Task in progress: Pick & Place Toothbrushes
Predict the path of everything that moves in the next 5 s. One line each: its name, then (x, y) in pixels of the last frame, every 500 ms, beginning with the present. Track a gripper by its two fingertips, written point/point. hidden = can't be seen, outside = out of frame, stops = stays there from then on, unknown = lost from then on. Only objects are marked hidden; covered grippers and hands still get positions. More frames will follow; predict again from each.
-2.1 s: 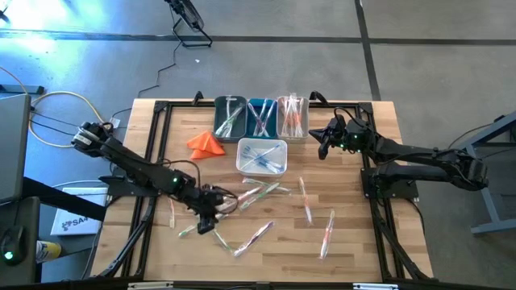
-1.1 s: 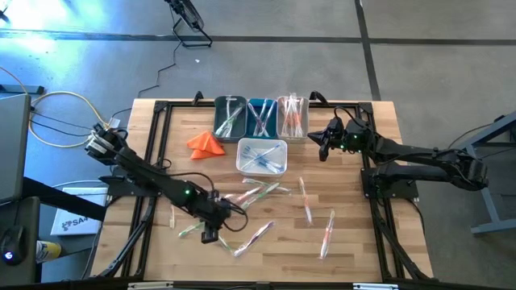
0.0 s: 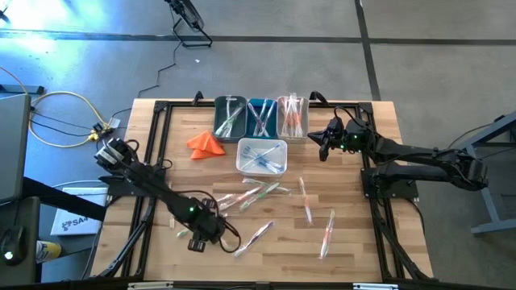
wrapped green toothbrush: (219, 237) (219, 236) (219, 234) (222, 229) (228, 212) (239, 161) (241, 112) (224, 85) (228, 97) (228, 111) (228, 117)
robot's left gripper: (211, 225)/(209, 234) (213, 224)/(211, 233) (214, 227)/(213, 233) (216, 232)/(215, 234) (222, 215)/(222, 217) (236, 175)/(237, 177) (240, 117)/(240, 119) (223, 91)/(224, 92) (228, 102)/(229, 102) (225, 117)/(226, 117) (225, 122)/(226, 122)

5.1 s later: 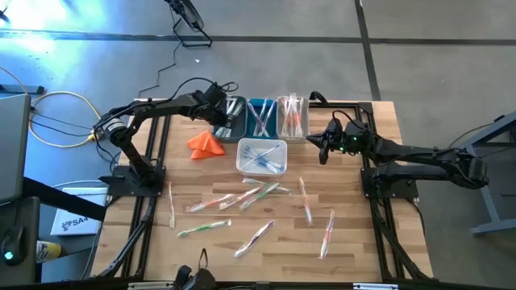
robot's left gripper: (225, 122)/(226, 122) (228, 115)/(233, 116) (224, 115)/(228, 117) (219, 133)/(222, 137) (213, 141)/(214, 142) (203, 150)/(203, 151) stops
robot's right gripper: (307, 138)/(307, 138) (307, 138)/(307, 137) (307, 138)/(307, 138) (307, 138)/(307, 138) (307, 138)/(307, 138) (307, 138)/(307, 138) (307, 138)/(307, 137) (301, 146)/(301, 145) (298, 156)/(298, 156) (275, 161)/(275, 161) (262, 183)/(262, 183)

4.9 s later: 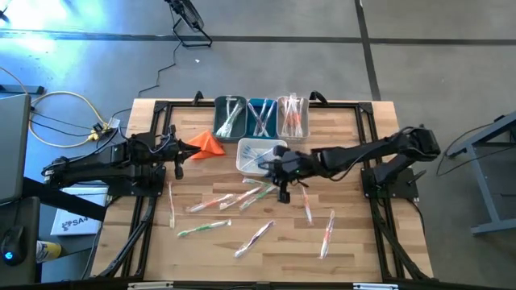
robot's right gripper: (263, 178)/(263, 178) (263, 193)/(263, 193) (263, 194)/(263, 194) (263, 194)/(263, 194) (263, 194)/(263, 194) (263, 194)/(263, 193) (257, 195)/(257, 195) (258, 202)/(258, 202) (262, 214)/(262, 214) (265, 223)/(265, 222) (267, 228)/(267, 222)

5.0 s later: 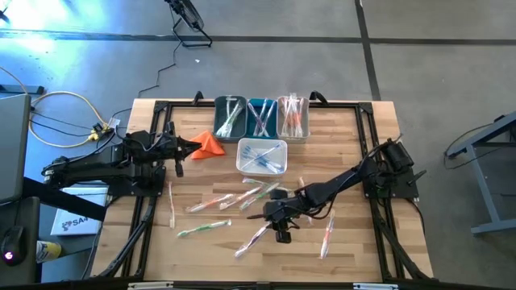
wrapped purple toothbrush: (254, 238) (254, 238) (254, 238) (253, 238) (251, 232) (249, 225) (245, 220) (248, 182) (254, 132) (259, 110) (261, 106)
robot's right gripper: (267, 228)/(267, 222) (269, 225)/(269, 218) (266, 229)/(265, 223) (266, 230)/(266, 224) (266, 228)/(266, 225) (268, 230)/(268, 229) (264, 225)/(263, 224) (266, 190)/(266, 189) (267, 143)/(267, 142) (268, 120)/(269, 119) (268, 118)/(269, 118)

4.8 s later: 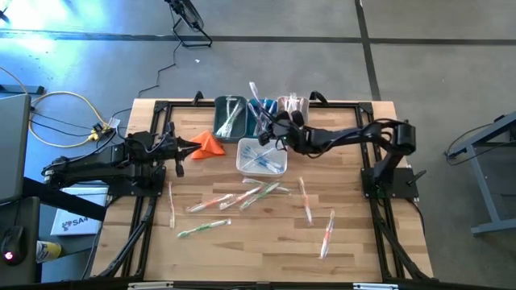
wrapped purple toothbrush: (260, 106) (263, 106) (263, 106) (262, 110) (261, 114) stops
robot's right gripper: (268, 119)/(269, 119) (268, 118)/(268, 118) (269, 118)/(270, 118) (268, 125)/(269, 125) (267, 126)/(269, 126) (265, 125)/(270, 123) (260, 130)/(262, 128) (256, 154)/(257, 153) (275, 163)/(275, 163) (272, 176)/(272, 176) (290, 182)/(290, 181)

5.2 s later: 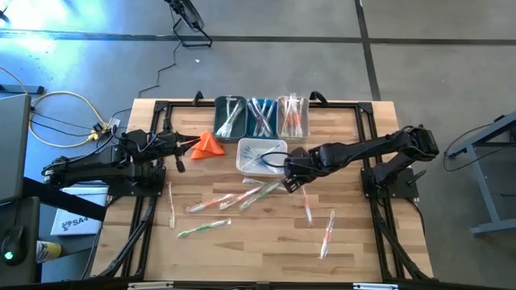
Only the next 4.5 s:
wrapped orange toothbrush: (306, 201) (306, 201) (306, 201) (307, 201) (308, 201) (309, 201) (307, 200) (304, 198) (298, 176) (295, 141)
robot's right gripper: (298, 177)/(298, 177) (299, 176)/(303, 173) (298, 181)/(304, 178) (300, 185)/(305, 183) (301, 187)/(307, 185) (302, 186)/(306, 184) (304, 185)/(304, 185) (294, 186)/(294, 186) (289, 170)/(289, 169) (292, 131)/(292, 131)

